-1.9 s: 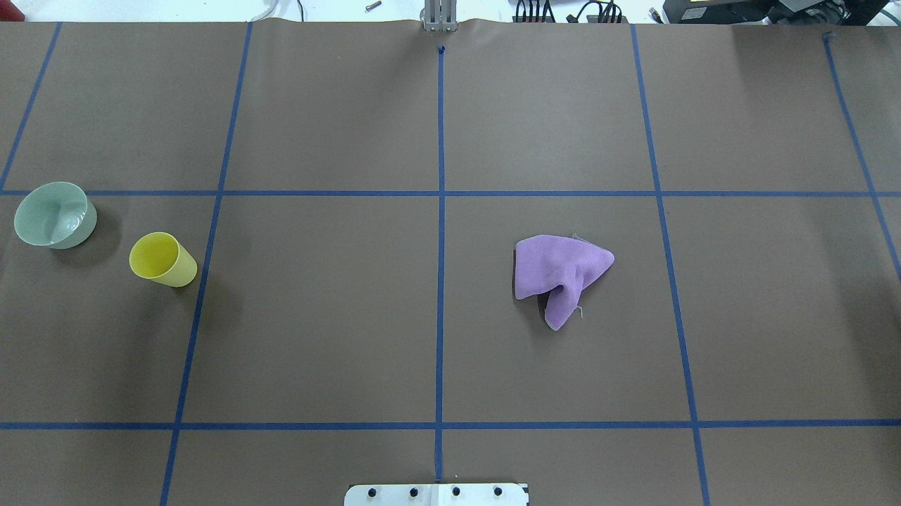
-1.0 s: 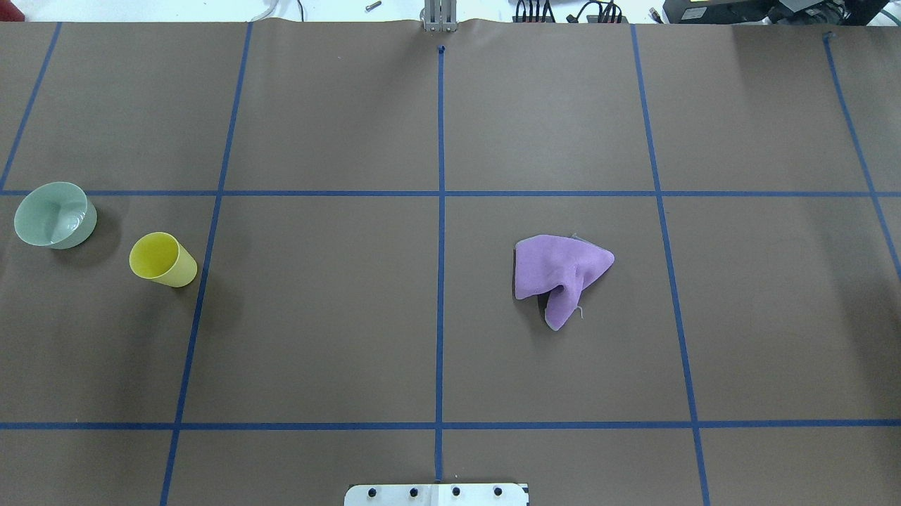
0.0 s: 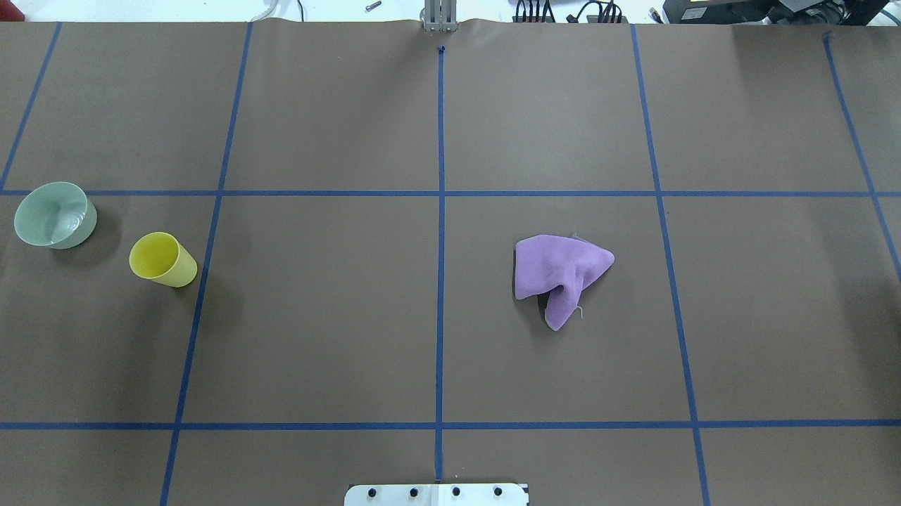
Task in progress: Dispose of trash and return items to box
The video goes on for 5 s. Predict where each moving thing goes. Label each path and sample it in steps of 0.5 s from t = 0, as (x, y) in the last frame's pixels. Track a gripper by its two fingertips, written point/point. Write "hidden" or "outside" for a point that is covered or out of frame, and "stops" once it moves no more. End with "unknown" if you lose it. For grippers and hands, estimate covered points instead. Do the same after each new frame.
pale green bowl: (55, 215) (55, 215) (55, 215) (55, 215) (55, 215) (55, 215) (55, 215) (69, 209) (66, 195) hidden hidden
robot's left gripper: outside outside outside outside outside/(12, 184) (4, 184)/(49, 194) (23, 192)/(57, 201) (48, 202)/(53, 203) (45, 190)/(47, 191) outside outside

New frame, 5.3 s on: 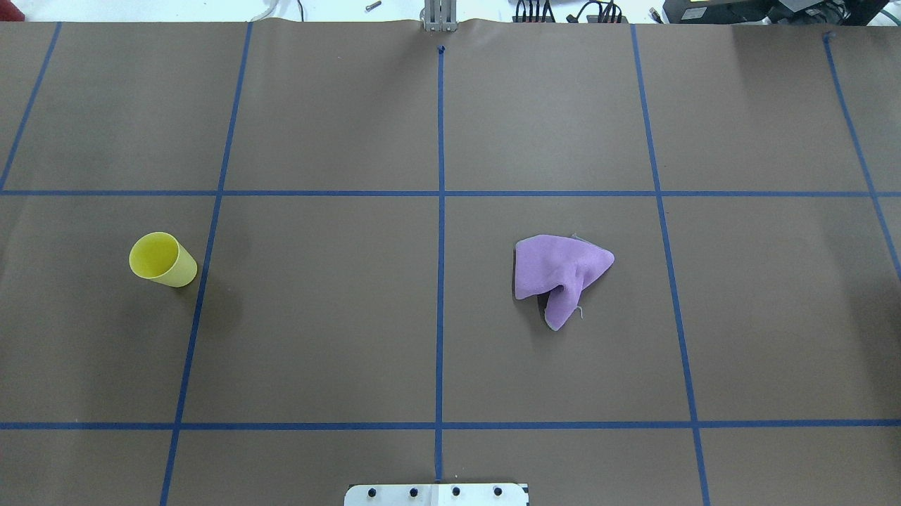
robot's left gripper: outside outside outside outside outside outside outside outside (3, 181)/(59, 183) (68, 225)/(123, 232) (102, 227)/(149, 235)

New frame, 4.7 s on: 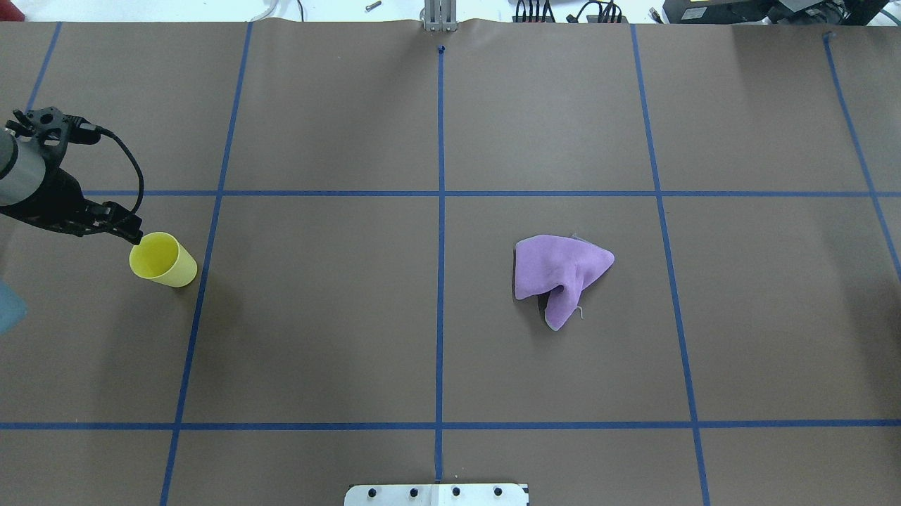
yellow cup: (163, 260) (163, 260) (161, 259) (110, 237) (59, 215) (8, 193) hidden hidden hidden hidden hidden
robot's left gripper: (86, 230)/(138, 238) (112, 229)/(155, 236) (124, 245)/(161, 252) (145, 256)/(152, 258) (116, 233)/(117, 233) outside outside outside outside outside outside

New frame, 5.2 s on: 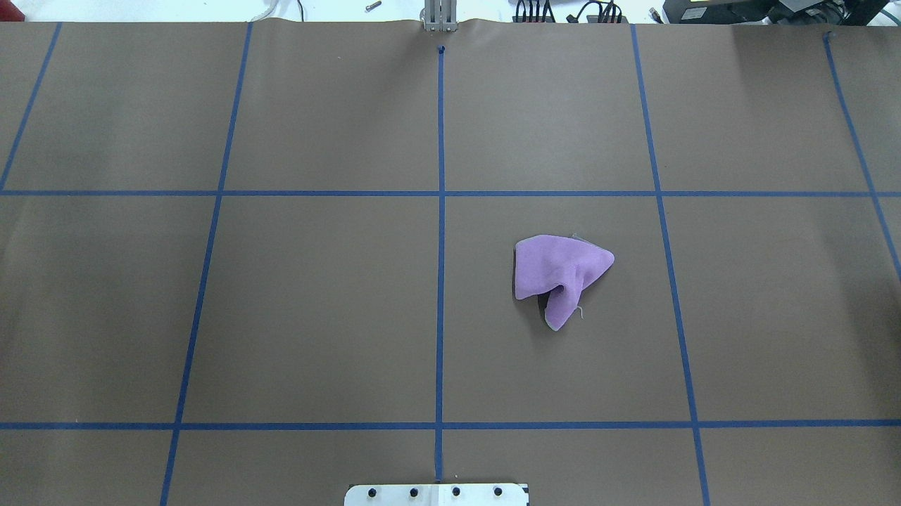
purple cloth: (560, 275) (560, 275) (560, 275) (560, 275) (560, 275) (560, 275) (560, 275) (560, 275) (560, 275) (564, 270) (652, 257)
robot's right gripper: outside outside outside outside (829, 205)/(876, 211) (698, 253)/(747, 260) (586, 273)/(636, 294) (566, 269)/(612, 297) (552, 267)/(593, 292) (569, 276)/(575, 280) (637, 247)/(640, 248)

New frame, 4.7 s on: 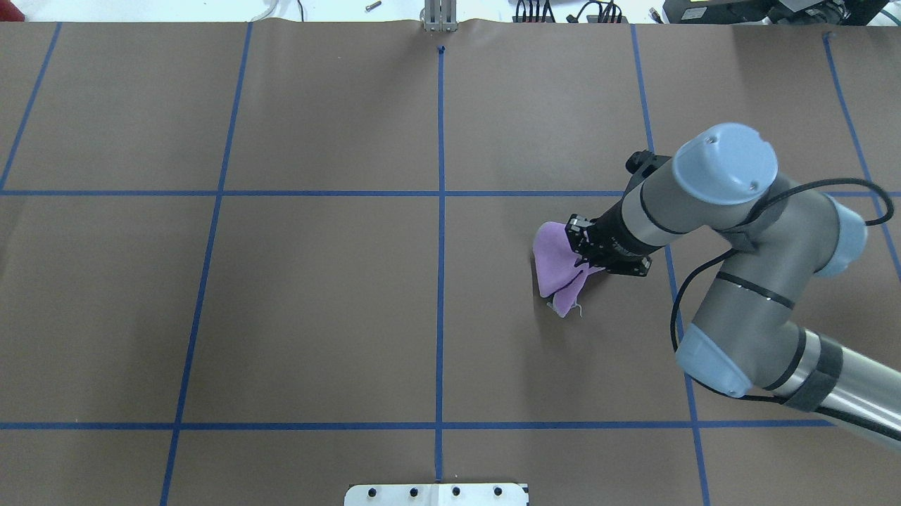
purple cloth: (569, 264) (723, 252) hidden hidden hidden hidden hidden hidden hidden hidden hidden
robot's right gripper: (582, 265)/(584, 267) (728, 243)/(730, 244) outside outside outside outside outside outside outside outside outside

